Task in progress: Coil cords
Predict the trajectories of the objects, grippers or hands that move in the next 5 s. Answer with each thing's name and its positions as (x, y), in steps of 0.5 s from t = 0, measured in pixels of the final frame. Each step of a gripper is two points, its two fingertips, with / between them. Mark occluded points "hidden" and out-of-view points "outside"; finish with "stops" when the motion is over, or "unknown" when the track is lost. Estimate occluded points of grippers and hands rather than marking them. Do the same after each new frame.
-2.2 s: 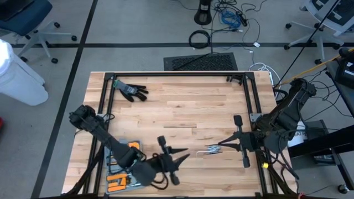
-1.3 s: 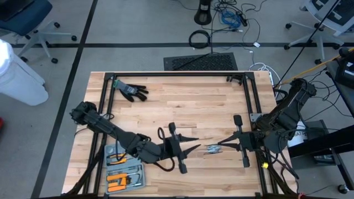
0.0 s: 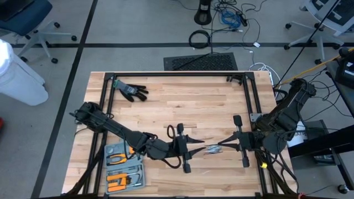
white cord on a black spool: (213, 149) (213, 149) (212, 147) (212, 146) (211, 144) (204, 141) (195, 138) (193, 137) (191, 138) (188, 137) (184, 137)
robot's left gripper: (204, 142)/(205, 147) (206, 141)/(207, 147) (207, 139)/(208, 145) (206, 140)/(207, 142) (206, 141)/(206, 141) (195, 142)/(195, 142) (187, 135)/(187, 135) (185, 133)/(185, 133) (184, 132)/(184, 132) (177, 134)/(177, 134) (175, 133)/(175, 133)
robot's right gripper: (218, 144)/(218, 144) (218, 144)/(218, 144) (214, 143)/(214, 143) (214, 143)/(214, 143) (214, 142)/(214, 142) (227, 141)/(227, 134) (199, 172)/(198, 163) (175, 159)/(178, 149) (169, 157)/(170, 151) (170, 164)/(172, 155) (167, 158)/(168, 150)

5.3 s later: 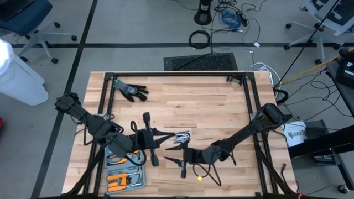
white cord on a black spool: (182, 137) (181, 137) (176, 144) (171, 145) (171, 144) (174, 141) (181, 135) (185, 131) (187, 130) (190, 131) (187, 127)
robot's left gripper: (175, 133)/(175, 133) (175, 133)/(175, 133) (171, 140)/(171, 140) (165, 142)/(165, 142) (163, 140)/(163, 140) (169, 142)/(169, 142) (177, 135)/(177, 135) (179, 131)/(179, 131) (182, 131)/(182, 131) (183, 134)/(183, 134) (179, 128)/(179, 128)
robot's right gripper: (164, 156)/(165, 149) (164, 153)/(164, 153) (177, 151)/(177, 151) (185, 148)/(185, 148) (188, 152)/(188, 152) (185, 149)/(185, 149) (181, 147)/(181, 147) (180, 139)/(180, 139) (180, 137)/(180, 137) (182, 135)/(182, 134) (186, 143)/(188, 138)

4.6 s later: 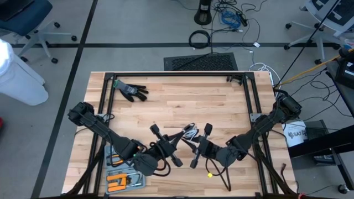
white cord on a black spool: (190, 132) (186, 126) (188, 123) (188, 123) (188, 122) (188, 122) (188, 119) (190, 121) (192, 124) (193, 128) (191, 134)
robot's left gripper: (183, 134)/(183, 134) (179, 126)/(179, 126) (180, 123)/(180, 123) (180, 122)/(180, 122) (180, 122)/(180, 122) (180, 122)/(180, 122) (180, 120)/(180, 120) (182, 119)/(182, 119) (185, 123)/(185, 123) (186, 125)/(186, 125) (184, 135)/(184, 135)
robot's right gripper: (181, 136)/(182, 135) (187, 145)/(190, 140) (200, 161)/(202, 154) (204, 156)/(207, 150) (202, 152)/(207, 144) (196, 145)/(199, 141) (197, 139)/(197, 139) (190, 138)/(190, 138) (183, 138)/(183, 138) (180, 137)/(180, 137) (185, 133)/(185, 133)

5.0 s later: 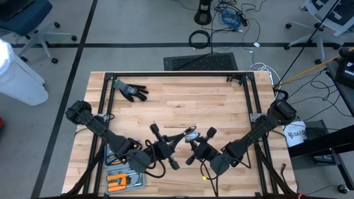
white cord on a black spool: (191, 134) (185, 143) (180, 161) (178, 169) (179, 169) (180, 168) (181, 165) (183, 162) (186, 158) stops
robot's left gripper: (184, 135)/(184, 135) (178, 141)/(178, 141) (175, 156)/(175, 156) (174, 164)/(174, 164) (175, 165)/(175, 165) (175, 165)/(175, 165) (176, 163)/(175, 166) (169, 168)/(169, 173) (165, 166)/(166, 170) (168, 161)/(170, 164) (169, 159)/(172, 162)
robot's right gripper: (185, 133)/(185, 133) (190, 146)/(192, 142) (201, 174)/(201, 169) (195, 165)/(195, 160) (185, 166)/(185, 160) (185, 163)/(185, 161) (185, 160)/(185, 160) (188, 158)/(188, 158) (194, 152)/(194, 152) stops

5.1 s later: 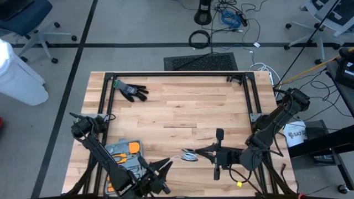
white cord on a black spool: (188, 156) (190, 155) (191, 156) (191, 156) (191, 156) (191, 156) (191, 156) (191, 146) (189, 137) (186, 136) (185, 140)
robot's left gripper: (169, 158)/(172, 161) (169, 158)/(172, 161) (169, 158)/(172, 161) (169, 161)/(171, 164) (169, 161)/(171, 165) (170, 163)/(170, 164) (171, 163)/(171, 164) (179, 155)/(179, 155) (191, 144)/(191, 144) (192, 150)/(192, 150) (187, 147)/(187, 147)
robot's right gripper: (195, 151)/(195, 151) (197, 150)/(197, 150) (198, 151)/(198, 151) (198, 151)/(198, 151) (198, 151)/(198, 151) (198, 151)/(198, 151) (198, 151)/(198, 151) (199, 144)/(199, 144) (197, 135)/(197, 135) (192, 133)/(192, 133) (192, 137)/(192, 137)

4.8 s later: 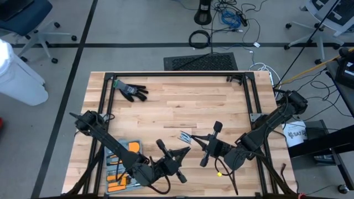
white cord on a black spool: (185, 138) (185, 145) (186, 155) (187, 158) stops
robot's left gripper: (189, 148)/(189, 148) (179, 148)/(179, 148) (176, 158)/(176, 158) (176, 161)/(177, 163) (166, 171)/(167, 173) (175, 169)/(176, 171) (173, 169)/(174, 170) (170, 166)/(173, 171) (174, 165)/(176, 170) stops
robot's right gripper: (192, 135)/(192, 135) (192, 144)/(192, 144) (193, 153)/(193, 153) (193, 153)/(193, 153) (194, 155)/(194, 155) stops

